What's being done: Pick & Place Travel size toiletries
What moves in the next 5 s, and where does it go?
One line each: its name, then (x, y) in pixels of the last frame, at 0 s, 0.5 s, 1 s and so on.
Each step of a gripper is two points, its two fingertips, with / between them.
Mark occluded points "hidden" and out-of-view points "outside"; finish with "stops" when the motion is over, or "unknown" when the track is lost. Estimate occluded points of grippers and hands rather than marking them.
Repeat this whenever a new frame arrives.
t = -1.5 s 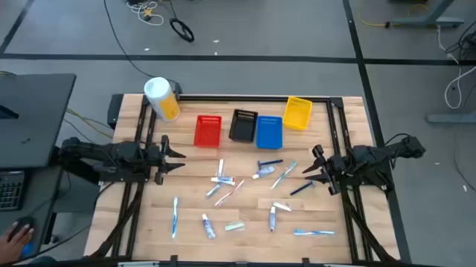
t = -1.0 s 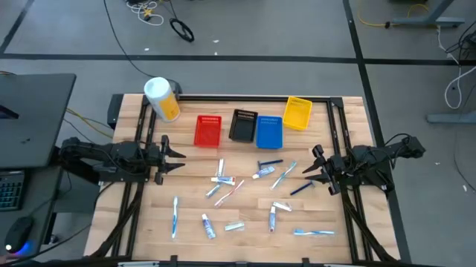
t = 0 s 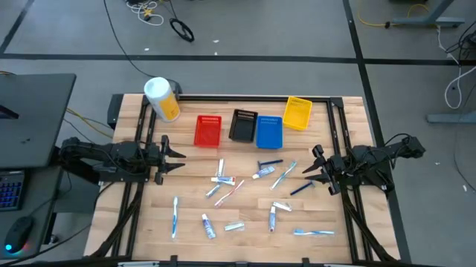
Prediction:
robot's left gripper: (186, 157)/(185, 164) (186, 157)/(185, 164) (186, 157)/(185, 164) (186, 157)/(185, 164) (186, 157)/(185, 164) (186, 157)/(185, 164) (186, 157)/(185, 164) (186, 156)/(185, 163) (186, 155)/(185, 161) (184, 150)/(183, 156) (184, 144)/(185, 149)

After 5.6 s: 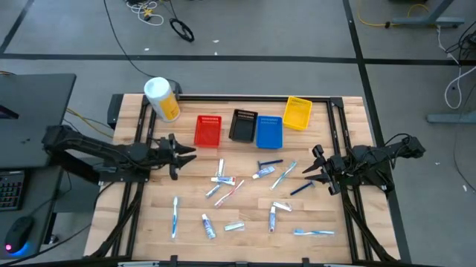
robot's left gripper: (196, 149)/(197, 155) (200, 148)/(201, 153) (202, 152)/(202, 157) (201, 151)/(202, 156) (201, 150)/(202, 155) (201, 150)/(202, 156) (201, 152)/(202, 157) (203, 150)/(203, 155) (201, 154)/(203, 159) (195, 174)/(197, 178) (174, 189)/(178, 191)
robot's right gripper: (305, 178)/(303, 173) (305, 178)/(303, 173) (305, 178)/(303, 173) (305, 178)/(303, 173) (305, 178)/(303, 173) (305, 178)/(303, 173) (305, 177)/(303, 171) (315, 165)/(313, 160) (320, 122)/(322, 119) (315, 126)/(318, 122) (300, 141)/(303, 135)

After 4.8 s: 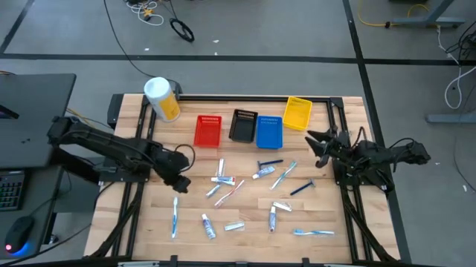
blue and white toothbrush: (175, 217) (175, 217) (180, 222) (181, 226) (181, 227) (182, 222) (191, 182) (201, 142) (204, 128) stops
robot's left gripper: (184, 190)/(187, 192) (171, 194)/(176, 196) (170, 204)/(175, 206) (181, 214)/(186, 216) (183, 216)/(186, 220) (189, 214)/(189, 214) (202, 178)/(202, 178) (212, 134)/(212, 134) (211, 118)/(211, 118) (212, 125)/(212, 125) (210, 124)/(211, 125)
robot's right gripper: (305, 138)/(307, 132) (297, 143)/(299, 137) (295, 145)/(297, 139) (295, 145)/(297, 138) (295, 145)/(297, 138) (295, 145)/(297, 138) (295, 144)/(297, 138) (294, 148)/(296, 140) (296, 142)/(300, 134) (296, 140)/(300, 132) (297, 136)/(301, 129)

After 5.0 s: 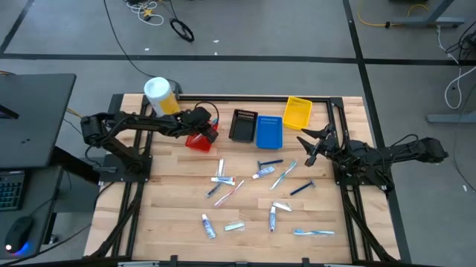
robot's left gripper: (210, 124)/(211, 125) (210, 120)/(213, 123) (212, 119)/(214, 122) (223, 136)/(225, 140) (230, 145)/(230, 151) (223, 167)/(224, 173) (216, 185)/(219, 192) (212, 186)/(216, 193) (212, 187)/(215, 193) (211, 188)/(213, 193) (218, 185)/(219, 187)
robot's right gripper: (297, 136)/(301, 129) (293, 139)/(297, 130) (289, 142)/(292, 132) (287, 140)/(291, 131) (287, 138)/(292, 129) (287, 139)/(291, 130) (286, 140)/(290, 132) (284, 160)/(284, 151) stops

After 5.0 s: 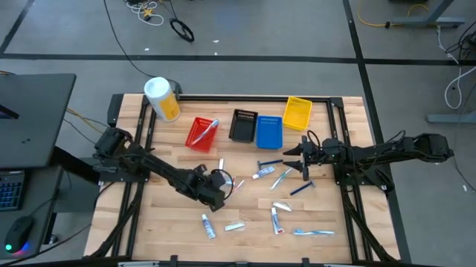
small wrapped silver toiletry: hidden (245, 142) (245, 133) (242, 124) stops
robot's left gripper: (218, 185)/(219, 187) (239, 147)/(241, 150) (241, 124)/(243, 126) (240, 123)/(242, 126) (238, 122)/(241, 126) (241, 113)/(244, 117) (231, 117)/(233, 121) (211, 147)/(214, 151) (217, 149)/(219, 153) (223, 141)/(225, 145) (223, 139)/(225, 143)
robot's right gripper: (283, 163)/(283, 154) (282, 162)/(282, 153) (282, 159)/(283, 150) (282, 156)/(283, 147) (282, 158)/(283, 149) (282, 162)/(282, 153) (280, 169)/(280, 160) (271, 174)/(271, 164) (268, 181)/(267, 170) (270, 174)/(268, 165) (270, 171)/(269, 169)

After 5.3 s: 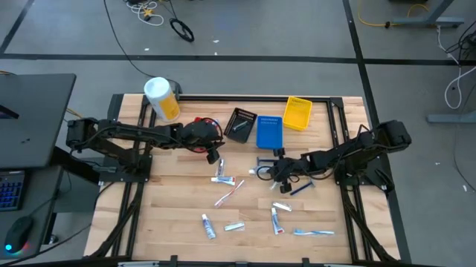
small toothpaste tube: (261, 171) (254, 169) (265, 135) (270, 126) stops
robot's right gripper: (267, 172)/(267, 172) (262, 168)/(262, 168) (274, 132)/(274, 132) (276, 127)/(276, 127) (275, 130)/(276, 125) (272, 124)/(275, 118) (271, 130)/(273, 124) (269, 126)/(271, 120) (269, 131)/(271, 126) (267, 129)/(269, 124) (267, 149)/(268, 142)

